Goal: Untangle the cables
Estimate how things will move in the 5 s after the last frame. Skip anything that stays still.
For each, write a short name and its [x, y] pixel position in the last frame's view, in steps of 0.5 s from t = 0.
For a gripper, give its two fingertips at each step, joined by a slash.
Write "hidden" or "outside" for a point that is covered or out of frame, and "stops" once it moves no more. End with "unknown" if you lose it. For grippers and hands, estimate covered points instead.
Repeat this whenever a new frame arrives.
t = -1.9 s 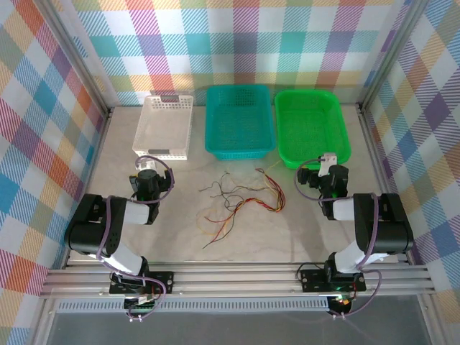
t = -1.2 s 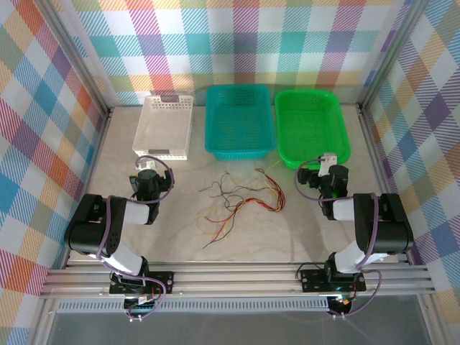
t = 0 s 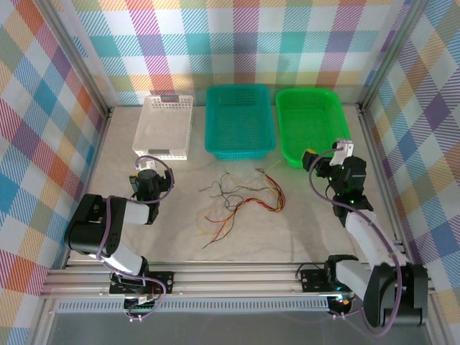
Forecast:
red cable: [254, 201] [254, 201] [254, 201] [254, 201] [254, 201] [254, 201] [255, 201] [255, 201] [256, 201] [254, 199] [250, 192]
red cable: [252, 201] [252, 201] [252, 201] [252, 201] [252, 201] [252, 201] [252, 201] [253, 201] [253, 201] [252, 199] [248, 193]
robot's left gripper: [141, 174]/[165, 170] [141, 174]/[165, 170] [139, 173]/[163, 168] [124, 151]/[150, 139] [129, 178]/[153, 164] [131, 182]/[155, 168] [135, 182]/[160, 169] [138, 182]/[163, 171] [139, 182]/[165, 172] [147, 185]/[172, 175] [160, 200]/[181, 189]
robot's right gripper: [309, 150]/[334, 151] [306, 155]/[323, 160] [290, 165]/[310, 169] [276, 177]/[298, 178] [263, 193]/[287, 192] [259, 204]/[281, 202] [271, 204]/[293, 203] [272, 201]/[288, 202] [273, 199]/[283, 200] [280, 199]/[282, 200] [277, 189]/[278, 189]

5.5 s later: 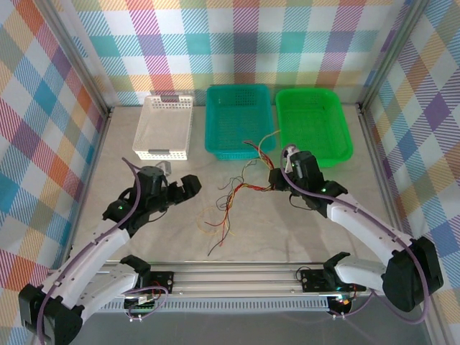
yellow cable: [242, 188] [238, 183] [237, 178] [240, 176] [248, 183] [255, 179] [257, 182] [259, 181] [261, 181] stops
yellow cable: [244, 186] [240, 182] [239, 178] [240, 176] [247, 183] [254, 179] [253, 180] [255, 180] [257, 180] stops
red cable: [245, 186] [241, 183] [238, 178] [238, 176] [245, 183] [252, 178] [251, 177] [253, 176] [255, 176] stops
red cable: [244, 187] [241, 183] [239, 179] [240, 177] [246, 183] [253, 178] [252, 179] [254, 179] [257, 179] stops
black cable: [242, 191] [239, 187] [237, 183] [238, 181] [243, 186] [249, 183] [249, 183] [250, 184] stops
black cable: [232, 189] [232, 182] [233, 176] [235, 172] [243, 179] [252, 176] [253, 174] [255, 175] [258, 175] stops
robot's left gripper: [178, 193]/[198, 183] [202, 191]/[223, 186] [222, 195]/[237, 197] [231, 198]/[232, 198] [233, 203]/[234, 203] [239, 196]/[240, 197] [245, 193]/[246, 193] [250, 190]/[250, 190] [256, 189]/[256, 189] stops
robot's right gripper: [270, 174]/[271, 174] [262, 166]/[263, 166] [255, 160]/[256, 159] [262, 158]/[263, 158] [271, 168]/[272, 168] [279, 165]/[281, 167] [280, 162]/[291, 170] [259, 188]/[267, 189] [248, 204]/[255, 201] [245, 206]/[250, 204] [248, 205]/[254, 201]

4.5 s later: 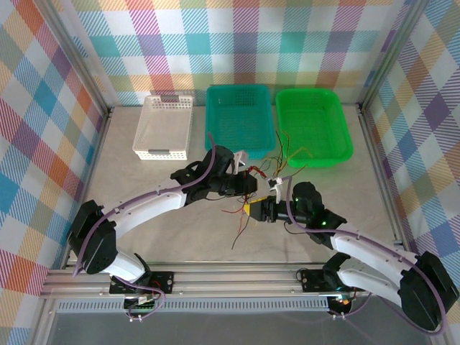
yellow cable: [264, 180] [264, 180] [264, 180] [263, 181] [264, 181] [264, 181] [263, 182] [256, 201] [253, 210] [253, 205] [250, 202]
yellow cable: [259, 180] [259, 180] [258, 180] [257, 180] [258, 181] [258, 181] [257, 182] [253, 198] [252, 214] [250, 210] [247, 209]
red cable: [257, 175] [258, 175] [257, 175] [257, 176] [257, 176] [257, 177] [257, 178] [249, 200] [252, 221] [252, 218] [249, 217]
red cable: [260, 178] [261, 178] [260, 178] [259, 179] [259, 179] [259, 180] [259, 180] [251, 201] [253, 220] [251, 219] [248, 218]
black cable: [254, 184] [253, 184] [253, 183] [252, 184] [252, 184] [252, 185] [252, 185] [252, 200] [254, 227] [251, 223] [245, 221]
black cable: [260, 176] [261, 176] [260, 176] [260, 176] [260, 177] [260, 178] [259, 178] [253, 193] [247, 206] [244, 202] [241, 202]
robot's left gripper: [256, 186]/[257, 186] [256, 186]/[257, 186] [255, 188]/[256, 188] [255, 187]/[256, 187] [256, 187]/[257, 187] [256, 188]/[257, 188] [256, 189]/[256, 189] [246, 192]/[256, 191] [233, 207]/[243, 206] [235, 210]/[244, 211] [244, 212]/[253, 215]
robot's right gripper: [245, 206]/[250, 204] [248, 205]/[254, 201] [248, 205]/[251, 203] [247, 203]/[251, 201] [247, 199]/[252, 197] [245, 201]/[250, 197] [246, 205]/[250, 203] [252, 203]/[252, 203] [253, 199]/[253, 199] [254, 187]/[254, 186] [248, 184]/[249, 183]

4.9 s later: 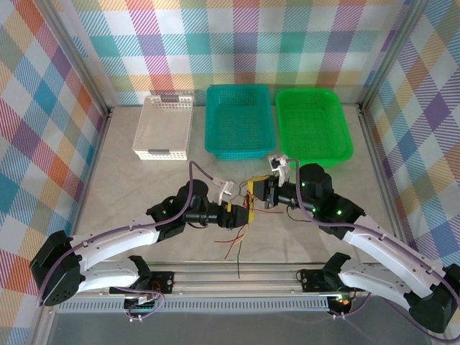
yellow cable: [250, 202] [252, 204] [252, 206] [251, 206] [249, 204] [249, 198] [258, 184] [286, 158] [318, 130] [332, 112] [319, 110]
yellow cable: [247, 208] [249, 211] [249, 211] [248, 211] [246, 210] [237, 210] [227, 221] [220, 221] [214, 217] [210, 212] [211, 204]
red cable: [249, 216] [250, 219] [251, 221] [250, 221] [246, 218] [234, 217] [224, 226] [218, 225] [212, 221] [209, 216] [209, 208]
red cable: [247, 217] [249, 219] [249, 222] [249, 222] [245, 219] [235, 216] [226, 225] [219, 224] [213, 220] [210, 214] [211, 207]
black cable: [245, 221] [247, 224] [248, 226] [247, 225] [243, 222] [233, 222] [223, 230] [217, 230] [211, 227] [207, 222] [207, 214]
black cable: [241, 201] [241, 206] [241, 208] [241, 207] [240, 206] [241, 205] [237, 214] [232, 210] [226, 202] [223, 197] [224, 194]
robot's left gripper: [245, 213]/[253, 216] [239, 206]/[249, 207] [238, 202]/[247, 203] [242, 203]/[250, 204] [249, 208]/[252, 208] [240, 214]/[240, 214] [227, 234]/[227, 234] [218, 226]/[218, 226] [210, 223]/[210, 223] [216, 212]/[216, 212] [219, 199]/[219, 199]
robot's right gripper: [249, 183]/[249, 183] [248, 187]/[248, 187] [247, 190]/[247, 190] [246, 189]/[247, 189] [246, 189]/[246, 189] [265, 173]/[266, 173] [293, 139]/[294, 139] [322, 119]/[322, 119] [349, 84]/[349, 84] [341, 59]/[342, 59] [325, 52]/[326, 53]

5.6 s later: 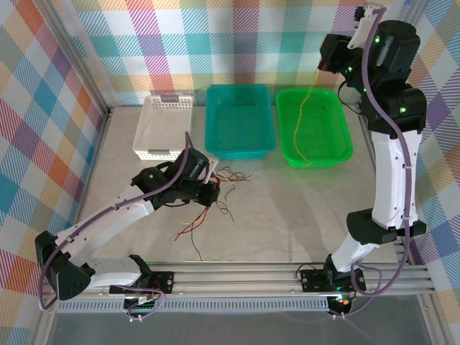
yellow cable: [303, 107] [308, 109] [310, 114] [309, 123] [307, 132] [306, 139] stops
yellow cable: [213, 196] [212, 196] [212, 196] [212, 197] [213, 197] [213, 197] [213, 197] [216, 198] [224, 201] [230, 200] [234, 198]
red cable: [209, 199] [208, 200] [208, 201] [208, 201] [208, 201] [208, 201] [208, 201] [211, 202] [219, 205] [227, 204] [230, 202]
red cable: [211, 198] [210, 199] [210, 199] [210, 199] [210, 200] [211, 200] [211, 200] [213, 201] [222, 203] [228, 202] [231, 201]
black cable: [208, 204] [206, 205] [206, 205] [206, 205] [206, 205] [206, 206] [206, 206] [209, 207] [218, 211] [226, 210] [229, 208]
black cable: [226, 190] [224, 192] [224, 193] [224, 193] [224, 193] [224, 193] [224, 193] [226, 194] [233, 199] [239, 201] [242, 199]
robot's left gripper: [216, 193]/[216, 193] [213, 196]/[213, 196] [213, 196]/[213, 196] [213, 197]/[213, 197] [213, 197]/[213, 197] [214, 197]/[214, 197] [214, 197]/[214, 197] [215, 199]/[215, 199] [224, 199]/[224, 199] [232, 199]/[232, 199] [236, 194]/[236, 194]
robot's right gripper: [328, 37]/[329, 37] [336, 27]/[337, 27] [344, 11]/[345, 11] [343, 20]/[344, 20] [316, 83]/[317, 84] [310, 114]/[311, 114] [310, 120]/[316, 123] [305, 117]/[316, 124] [252, 170]/[260, 171] [240, 191]/[247, 190] [241, 199]/[246, 195]

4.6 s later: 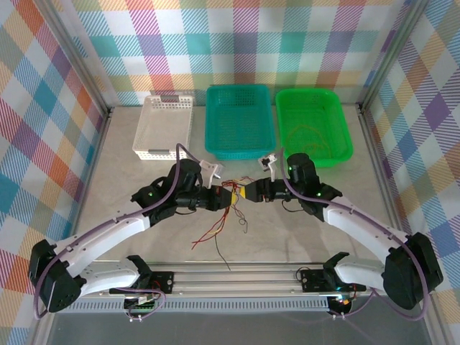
yellow cable: [231, 199] [234, 198] [237, 197] [237, 198] [237, 198] [239, 196] [242, 196] [246, 196] stops
red cable: [228, 203] [230, 202] [233, 200] [233, 200] [234, 200] [236, 198] [238, 199] [240, 202] stops
red cable: [229, 202] [232, 200] [234, 199] [235, 199] [235, 198] [237, 196] [240, 198] [243, 201] stops
black cable: [227, 210] [230, 208] [232, 206] [232, 205] [234, 204] [237, 203] [241, 203] [244, 205] [245, 208] [243, 208] [240, 208]
black cable: [240, 201] [242, 198] [245, 196] [245, 194] [246, 191] [248, 188] [248, 189] [248, 192] [250, 195] stops
robot's left gripper: [234, 198]/[234, 198] [237, 194]/[237, 194] [238, 192]/[238, 192] [235, 195]/[239, 195] [234, 197]/[234, 197] [237, 193]/[237, 193] [236, 191]/[237, 190] [225, 195]/[237, 193] [230, 200]/[240, 199] [236, 200]/[245, 199] [243, 203]/[243, 203]
robot's right gripper: [240, 191]/[246, 189] [240, 199]/[245, 195] [236, 199]/[241, 196] [240, 201]/[246, 198] [241, 203]/[247, 199] [233, 210]/[238, 208] [241, 207]/[241, 206] [254, 203]/[254, 203] [253, 201]/[254, 201] stops

